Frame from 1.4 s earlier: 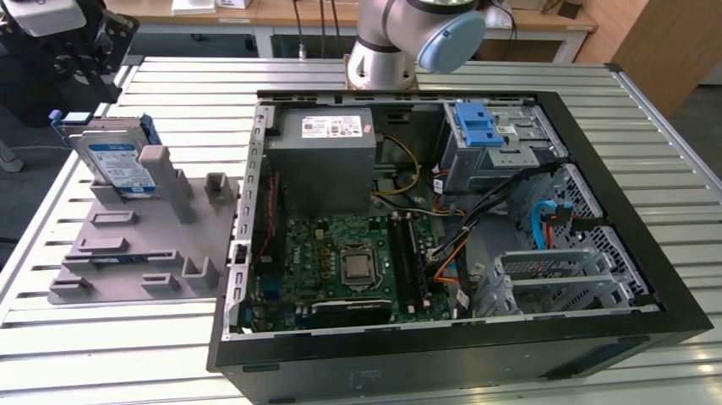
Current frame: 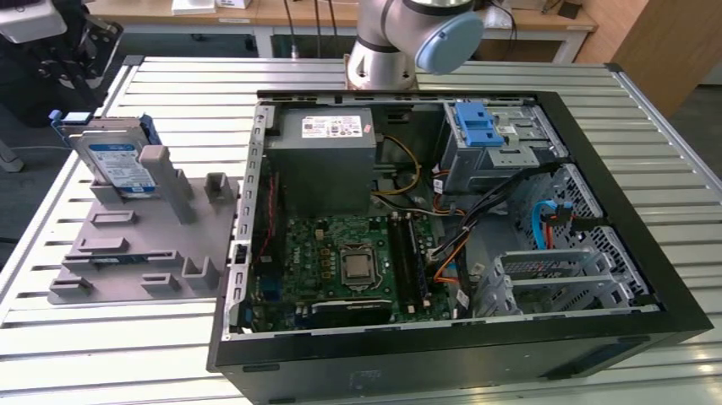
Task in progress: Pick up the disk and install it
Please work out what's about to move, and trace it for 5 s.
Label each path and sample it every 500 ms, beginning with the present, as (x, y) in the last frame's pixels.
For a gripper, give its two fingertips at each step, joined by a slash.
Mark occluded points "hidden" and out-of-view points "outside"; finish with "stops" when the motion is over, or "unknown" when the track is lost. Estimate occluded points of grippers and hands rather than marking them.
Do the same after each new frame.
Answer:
gripper: (99, 103)/(98, 103) (94, 105)/(93, 105) (85, 106)/(84, 106) (77, 106)/(76, 106) (72, 106)/(72, 106) stops

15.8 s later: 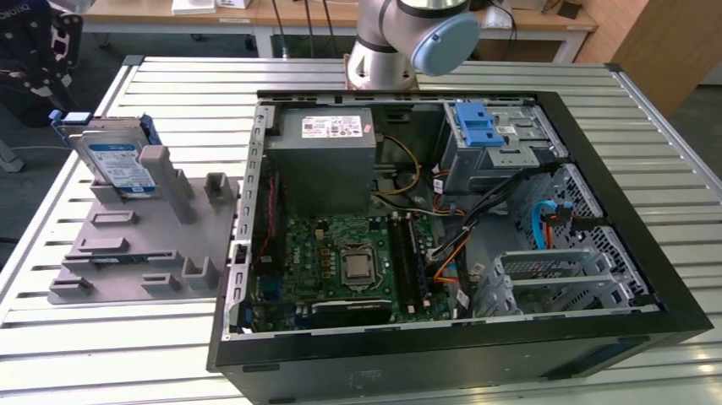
gripper: (67, 107)/(67, 108) (67, 108)/(66, 108) (67, 108)/(67, 109) (67, 109)/(66, 109) (66, 109)/(66, 109) (66, 109)/(66, 109) (66, 109)/(66, 109) (68, 110)/(67, 111) (75, 106)/(65, 120) (81, 105)/(64, 128) (83, 104)/(64, 130)

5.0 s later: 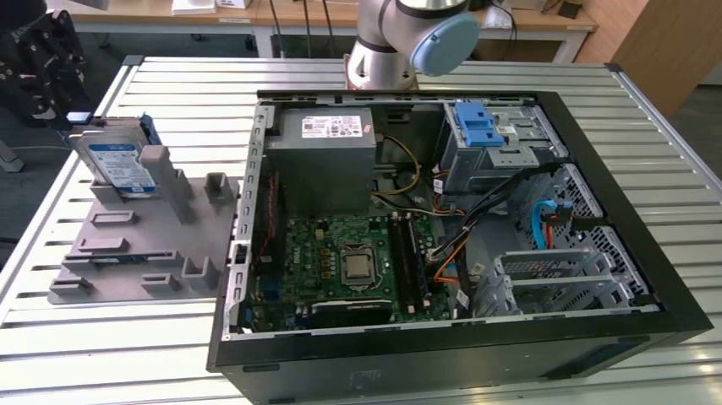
gripper: (83, 104)/(64, 130) (84, 107)/(66, 132) (85, 109)/(68, 135) (86, 112)/(69, 138) (87, 113)/(70, 139) (87, 114)/(70, 139) (88, 116)/(72, 141) (90, 118)/(73, 143) stops

